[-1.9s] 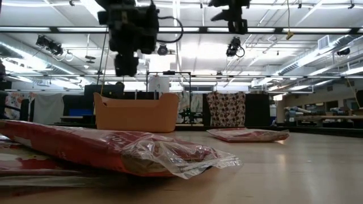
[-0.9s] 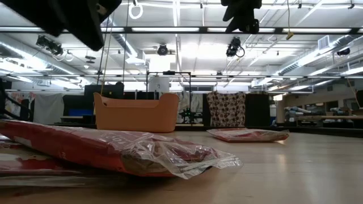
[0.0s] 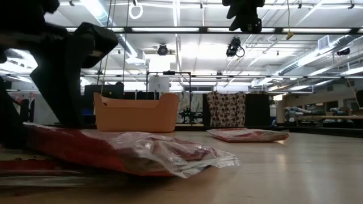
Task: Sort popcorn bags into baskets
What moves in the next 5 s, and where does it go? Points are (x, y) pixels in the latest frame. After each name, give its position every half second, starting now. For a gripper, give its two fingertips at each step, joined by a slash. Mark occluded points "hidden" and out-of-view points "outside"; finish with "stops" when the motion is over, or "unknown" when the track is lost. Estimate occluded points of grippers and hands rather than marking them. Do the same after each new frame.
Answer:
red wrapped popcorn bag: (105, 149) (103, 141) (94, 79) (111, 53) (123, 70) (135, 86) (141, 101) (138, 106) stops
robot's left gripper: (77, 128)/(23, 144) (57, 140)/(42, 144) (62, 61)/(60, 61) (103, 42)/(103, 43) (116, 48)/(116, 48) (132, 71)/(132, 71) (143, 96)/(143, 96) (151, 83)/(151, 82) (105, 65)/(97, 53) (78, 35)/(51, 25) outside
robot's right gripper: (229, 18)/(231, 29) (229, 18)/(231, 29) (223, 18)/(225, 29) (214, 15)/(217, 26) (207, 9)/(211, 21) (209, 15)/(213, 25) (212, 19)/(216, 29) (212, 18)/(216, 28) (213, 13)/(216, 24) (214, 10)/(216, 22) (214, 8)/(216, 20)

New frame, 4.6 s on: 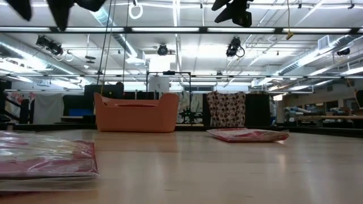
red wrapped popcorn bag: (35, 160) (35, 160) (30, 155) (35, 141) (56, 107) (92, 91) (120, 78) (142, 72) (141, 92) (138, 100) (137, 103)
robot's left gripper: (67, 30)/(34, 20) outside outside outside (24, 82)/(23, 82) (75, 70)/(75, 70) (108, 54)/(108, 54) (134, 57)/(134, 57) (136, 83)/(136, 83) (135, 81)/(133, 82) (74, 62)/(74, 52)
robot's right gripper: (214, 10)/(216, 21) (214, 8)/(216, 19) (214, 8)/(216, 20) (214, 8)/(216, 20) (210, 4)/(212, 16) (209, 5)/(211, 17) (208, 7)/(211, 18) (208, 8)/(211, 19) (207, 14)/(211, 24) stops

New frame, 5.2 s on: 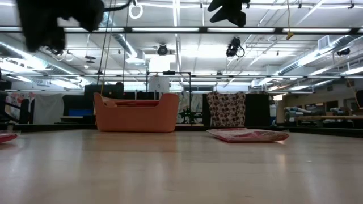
red wrapped popcorn bag: (3, 138) (16, 138) (30, 139) (43, 139) (111, 136) (113, 135) (110, 134) (111, 120) (128, 81) (138, 78) (137, 93)
robot's left gripper: (33, 51)/(30, 38) outside outside outside (105, 98)/(104, 94) (115, 118)/(103, 121) (100, 133)/(85, 140) (89, 122)/(89, 123) (122, 63)/(122, 63) (129, 72)/(129, 72) (132, 91)/(132, 91)
robot's right gripper: (209, 11)/(211, 21) (211, 4)/(212, 16) outside/(213, 12) outside/(209, 9) outside/(209, 8) outside/(210, 9) outside/(210, 9) outside/(211, 10) outside/(210, 12) (207, 2)/(209, 14) (207, 4)/(210, 16)

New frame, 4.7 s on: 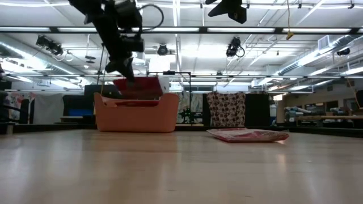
red wrapped popcorn bag: (140, 88) (135, 96) (133, 101) stops
red wrapped popcorn bag: (248, 135) (248, 135) (248, 135) (248, 135) (248, 135) (248, 135) (241, 135) (228, 135) (215, 135) (212, 135) (216, 136)
robot's left gripper: (133, 80)/(133, 80) (133, 90)/(133, 91) (159, 64)/(160, 64) (161, 56)/(160, 53) (129, 61)/(126, 56) (124, 61)/(121, 57) (117, 64)/(114, 60) (120, 62)/(117, 57) (161, 79)/(157, 79) (172, 112)/(163, 121) (175, 125)/(165, 135)
robot's right gripper: (207, 4)/(210, 15) (208, 6)/(211, 17) (219, 19)/(221, 28) (239, 76)/(240, 82) (265, 117)/(270, 122) (253, 123)/(261, 128) (249, 134)/(255, 138) (208, 93)/(209, 104) (237, 81)/(240, 89) (252, 49)/(255, 59) (258, 39)/(261, 50)

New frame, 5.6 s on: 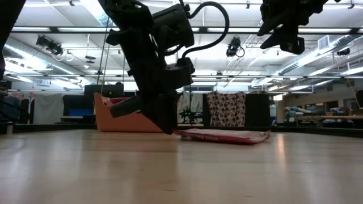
red wrapped popcorn bag: (222, 136) (222, 123) (218, 110) (219, 106) (217, 105) (215, 102) (213, 97) (201, 88) (189, 79) (175, 77) (158, 79)
robot's left gripper: (175, 131)/(170, 134) (176, 107)/(176, 107) (176, 89)/(176, 89) (182, 79)/(182, 79) (183, 76)/(184, 75) (190, 71)/(190, 63) (195, 68)/(197, 60) (196, 65)/(197, 57) (193, 65)/(193, 64) (165, 50)/(165, 49) (149, 52)/(150, 52)
robot's right gripper: (258, 37)/(261, 48) (258, 36)/(261, 48) (240, 42)/(238, 52) (239, 84)/(237, 90) (243, 113)/(243, 113) (245, 108)/(244, 109) (243, 100)/(243, 101) (234, 83)/(234, 84) (230, 68)/(229, 73) (235, 39)/(235, 46) (235, 41)/(236, 49)

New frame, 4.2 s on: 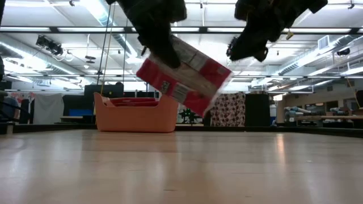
red wrapped popcorn bag: (184, 75) (168, 78) (152, 80) (140, 83) (134, 89) (133, 91) (128, 93) (128, 98) stops
robot's left gripper: (179, 68)/(179, 67) (156, 45)/(156, 45) (146, 63)/(146, 63) (135, 83)/(135, 83) (133, 89)/(132, 90) (129, 83)/(132, 85) (118, 89)/(124, 90) (127, 70)/(133, 66) (130, 37)/(133, 29) (128, 18)/(128, 14) (108, 31)/(108, 31)
robot's right gripper: (232, 54)/(231, 61) (237, 39)/(237, 46) (235, 41)/(236, 49) (233, 44)/(235, 50) (232, 43)/(235, 50) (233, 41)/(236, 49) (234, 40)/(236, 48) (236, 43)/(238, 51) (245, 48)/(246, 55) (264, 53)/(264, 63) (278, 46)/(278, 56)

